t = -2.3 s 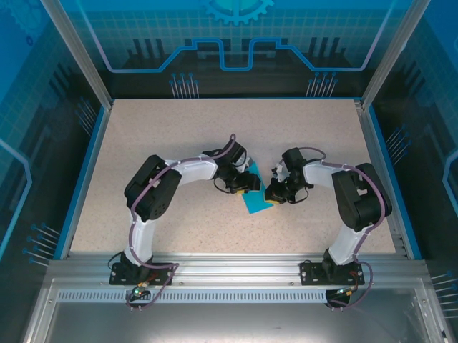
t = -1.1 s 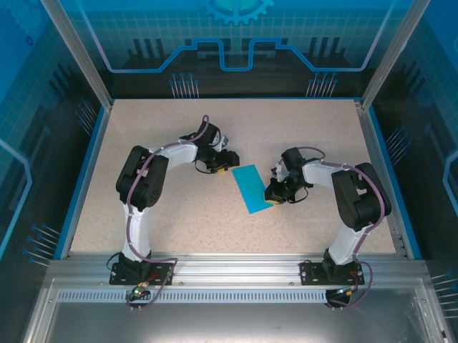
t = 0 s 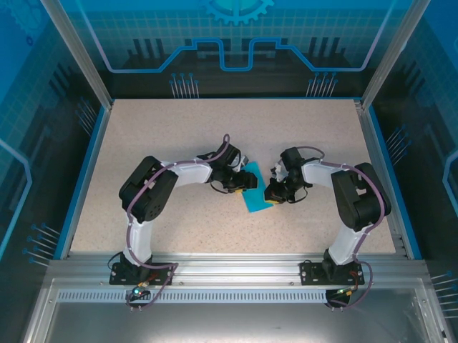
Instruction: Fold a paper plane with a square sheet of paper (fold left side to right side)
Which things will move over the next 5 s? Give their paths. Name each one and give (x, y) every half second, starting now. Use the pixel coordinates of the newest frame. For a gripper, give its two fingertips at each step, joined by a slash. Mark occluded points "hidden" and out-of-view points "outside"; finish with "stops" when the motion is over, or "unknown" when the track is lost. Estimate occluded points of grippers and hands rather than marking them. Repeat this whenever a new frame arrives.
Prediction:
robot's left gripper: (245, 189)/(255, 187) (240, 182)/(251, 179) (236, 174)/(246, 171) (234, 169)/(245, 166) (223, 169)/(235, 166) (228, 187)/(240, 184) (227, 187)/(239, 183) (226, 187)/(238, 183) (228, 194)/(241, 195) (230, 192)/(243, 196) (228, 189)/(242, 198)
robot's right gripper: (266, 201)/(267, 202) (266, 202)/(267, 202) (265, 202)/(266, 202) (264, 201)/(266, 201) (262, 183)/(274, 185) (261, 196)/(274, 199) (255, 204)/(269, 205) (253, 203)/(266, 206) (254, 193)/(264, 198) (256, 190)/(258, 191) (256, 179)/(256, 180)

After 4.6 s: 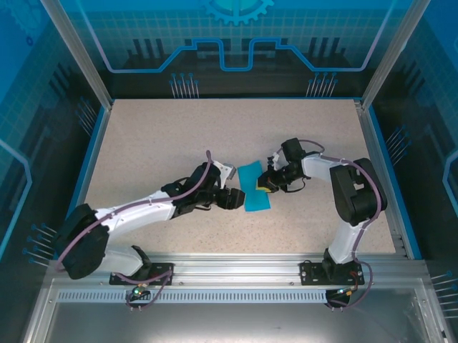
robot's left gripper: (229, 191)/(243, 197) (227, 189)/(242, 198) (226, 188)/(241, 198) (225, 186)/(240, 195) (224, 186)/(239, 195) (228, 193)/(243, 203) (252, 196)/(268, 209) (250, 194)/(264, 206) (252, 195)/(261, 203) (255, 199)/(256, 200) (255, 201)/(256, 201)
robot's right gripper: (256, 188)/(257, 188) (256, 179)/(256, 179) (253, 174)/(254, 174) (248, 174)/(249, 174) (245, 179)/(251, 182) (246, 174)/(251, 177) (245, 173)/(251, 176) (245, 173)/(251, 176) (245, 173)/(251, 176) (245, 171)/(252, 174) (252, 150)/(264, 156)

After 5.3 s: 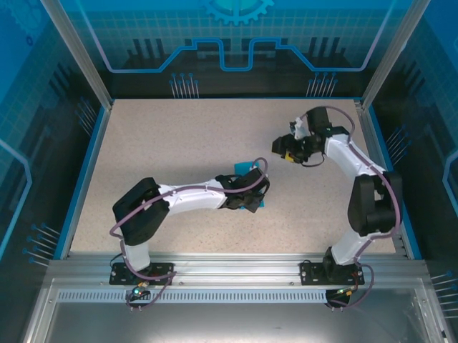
robot's left gripper: (252, 198)/(253, 198) (245, 195)/(246, 195) (242, 191)/(243, 192) (238, 190)/(239, 191) stops
robot's right gripper: (271, 152)/(281, 157) (264, 191)/(267, 192) (259, 202)/(261, 202) (260, 202)/(262, 203) (260, 202)/(262, 203) (260, 203)/(262, 203) (260, 203)/(262, 203) (259, 197)/(260, 197) (249, 181)/(250, 182) (249, 185)/(250, 186) (252, 189)/(253, 190)

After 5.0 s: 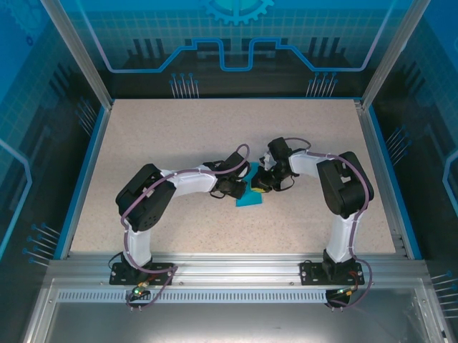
robot's left gripper: (237, 190)/(240, 191) (236, 177)/(247, 182) (245, 195)/(253, 198) (242, 205)/(250, 207) (241, 207)/(249, 209) (237, 213)/(244, 215) (245, 193)/(252, 194) (241, 204)/(247, 205) (240, 204)/(245, 205) stops
robot's right gripper: (252, 189)/(253, 190) (252, 189)/(253, 190) (252, 189)/(253, 190) (252, 189)/(253, 190) (252, 189)/(253, 190) (251, 190)/(253, 190) (251, 190)/(253, 190) (251, 189)/(252, 190) (246, 190)/(246, 190) (244, 196)/(245, 196) (252, 189)/(253, 189)

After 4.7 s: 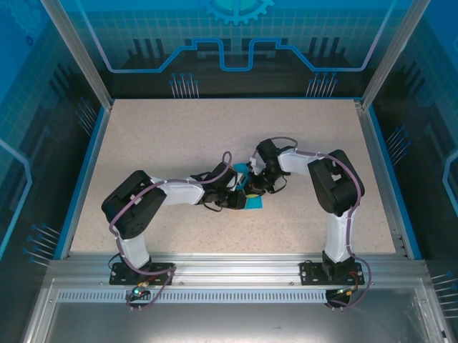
robot's left gripper: (240, 204)/(243, 205) (240, 204)/(243, 205) (245, 198)/(249, 199) (249, 197)/(253, 198) (245, 202)/(248, 202) (232, 214)/(236, 214) (243, 199)/(247, 200) stops
robot's right gripper: (246, 196)/(246, 196) (254, 187)/(255, 187) (254, 187)/(255, 187) (254, 187)/(255, 187) (254, 188)/(255, 188) (254, 188)/(255, 188) (254, 188)/(255, 188) (254, 182)/(254, 182) (246, 193)/(246, 193) (248, 198)/(248, 198) (259, 190)/(260, 190)

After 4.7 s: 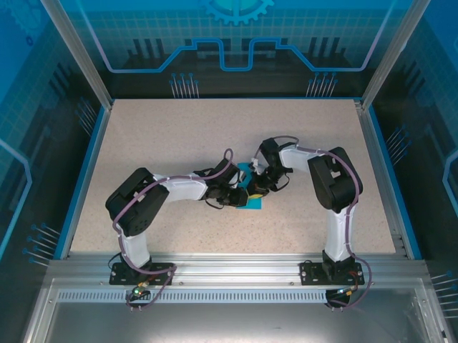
blue folded paper: (248, 186) (248, 186) (248, 186) (248, 186) (248, 186) (248, 185) (250, 183) (253, 165) (257, 134) (251, 138) (248, 144)
robot's left gripper: (241, 203)/(244, 203) (241, 202)/(245, 202) (231, 196)/(245, 197) (232, 189)/(245, 190) (238, 186)/(241, 187) (235, 185)/(237, 186) (232, 185)/(239, 186) (206, 163)/(227, 161) (222, 148)/(233, 150) (233, 149)/(236, 152) (236, 156)/(236, 156)
robot's right gripper: (249, 197)/(250, 197) (264, 187)/(264, 187) (272, 176)/(279, 178) (269, 179)/(281, 184) (268, 180)/(278, 184) (256, 181)/(266, 186) (250, 183)/(253, 185) (265, 159)/(265, 159) (264, 139)/(264, 139) (257, 147)/(257, 147) (256, 149)/(257, 144)

